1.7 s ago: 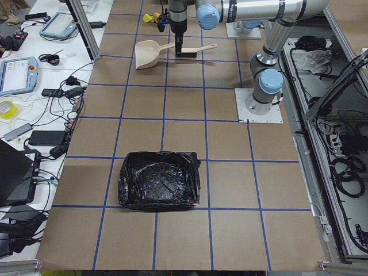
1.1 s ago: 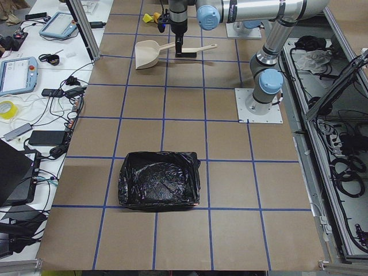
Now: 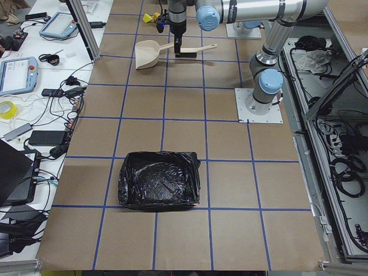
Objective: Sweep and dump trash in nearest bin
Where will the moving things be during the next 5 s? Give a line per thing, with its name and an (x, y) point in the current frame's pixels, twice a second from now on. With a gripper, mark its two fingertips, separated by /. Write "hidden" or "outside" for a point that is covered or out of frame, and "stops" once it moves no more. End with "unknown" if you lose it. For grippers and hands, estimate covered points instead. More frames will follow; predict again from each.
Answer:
beige dustpan: (149, 53) (149, 53) (149, 53) (149, 53) (149, 53) (149, 53) (149, 53) (149, 53) (149, 53) (148, 53) (145, 41)
robot's left gripper: (179, 59)/(180, 47) (179, 61)/(180, 49) (180, 62)/(181, 50) (184, 65)/(185, 52) (189, 65)/(188, 52) (197, 62)/(196, 49) (199, 60)/(199, 48) (199, 60)/(199, 48) (202, 57)/(202, 46) (203, 56)/(203, 45) (204, 53)/(204, 42)
robot's right gripper: outside outside (161, 9)/(163, 2) (157, 28)/(158, 20) (163, 47)/(162, 39) (173, 51)/(171, 43) (173, 52)/(171, 45) (171, 53)/(170, 46) (171, 52)/(170, 48) (170, 51)/(170, 48) (164, 43)/(163, 40)

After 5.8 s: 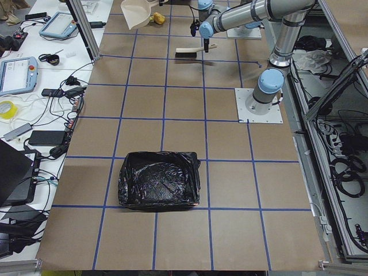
beige dustpan: (137, 12) (144, 8) (150, 4) (154, 2) (157, 3) (158, 4) (155, 7) (156, 8) (157, 10) stops
beige hand brush with black bristles: (192, 52) (192, 51) (192, 49) (191, 47) (185, 39) (175, 33) (161, 27) (151, 27) (149, 28) stops
robot's left gripper: (206, 53)/(207, 44) (209, 53)/(209, 45) (210, 53)/(210, 46) (209, 50)/(209, 48) (205, 45)/(205, 42) (194, 34)/(194, 31) (181, 30)/(181, 27) (169, 29)/(169, 27) (162, 30)/(162, 27) (161, 31)/(160, 28) (166, 28)/(165, 25)
robot's right gripper: (161, 10)/(159, 7) outside outside outside outside outside outside outside outside stops

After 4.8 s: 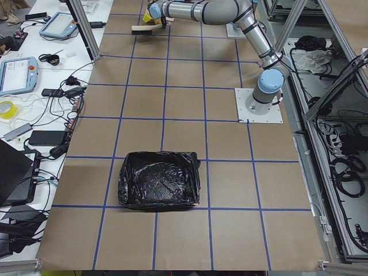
beige hand brush with black bristles: (147, 29) (149, 26) (151, 24) (153, 21) (159, 13) (165, 5) (156, 9) (148, 14) (143, 17) (139, 19) (140, 21)
robot's left gripper: (164, 29)/(163, 26) (168, 26)/(168, 24) (168, 25)/(167, 23) (170, 24)/(170, 21) (176, 17)/(176, 14) (182, 9)/(182, 6) (177, 11)/(177, 8) (164, 23)/(165, 20) (154, 28)/(155, 26) stops

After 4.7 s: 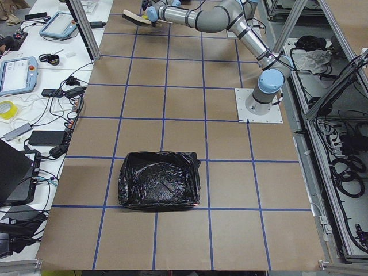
beige dustpan: (160, 12) (160, 12) (159, 12) (159, 12) (159, 13) (158, 13) (158, 13) (157, 12) (156, 11) (155, 10) (149, 6)
beige hand brush with black bristles: (137, 20) (142, 22) (146, 24) (148, 22) (152, 19) (157, 14) (161, 8) (163, 6) (158, 11) (153, 16) (145, 35)
yellow sponge piece: (145, 17) (146, 18) (146, 18) (150, 17) (152, 17) (152, 17) (152, 17) (152, 16) (154, 14) (155, 12) (145, 8)
robot's left gripper: (153, 28)/(154, 25) (157, 28)/(157, 25) (160, 33)/(161, 30) (161, 33)/(162, 31) (165, 27)/(166, 25) (174, 20)/(175, 17) (183, 11)/(183, 8) (178, 11)/(179, 8) (172, 16)/(174, 14) (165, 27)/(166, 24) (161, 39)/(162, 37)

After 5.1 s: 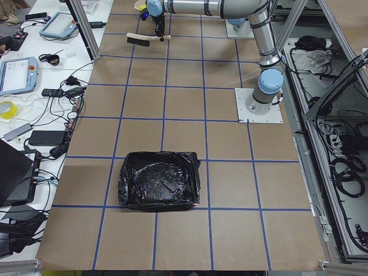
beige hand brush with black bristles: (144, 39) (152, 48) (164, 54) (182, 55) (184, 55) (186, 55) stops
robot's left gripper: (162, 42)/(163, 40) (173, 54)/(174, 51) (189, 59)/(189, 57) (200, 56)/(200, 53) (204, 56)/(204, 53) (205, 57)/(205, 54) (205, 58)/(205, 54) (201, 55)/(201, 46) (182, 48)/(181, 39) (168, 57)/(168, 47) (172, 57)/(172, 46)

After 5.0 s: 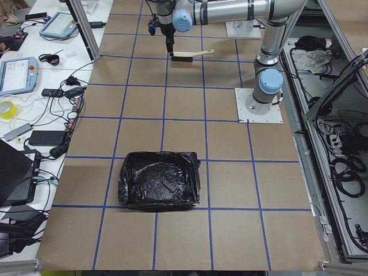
beige dustpan: hidden hidden hidden hidden hidden hidden hidden hidden (134, 21) (138, 34) (142, 47)
robot's right gripper: outside outside outside outside outside outside outside outside (156, 14)/(154, 12) (160, 34)/(160, 31) (164, 46)/(164, 43)

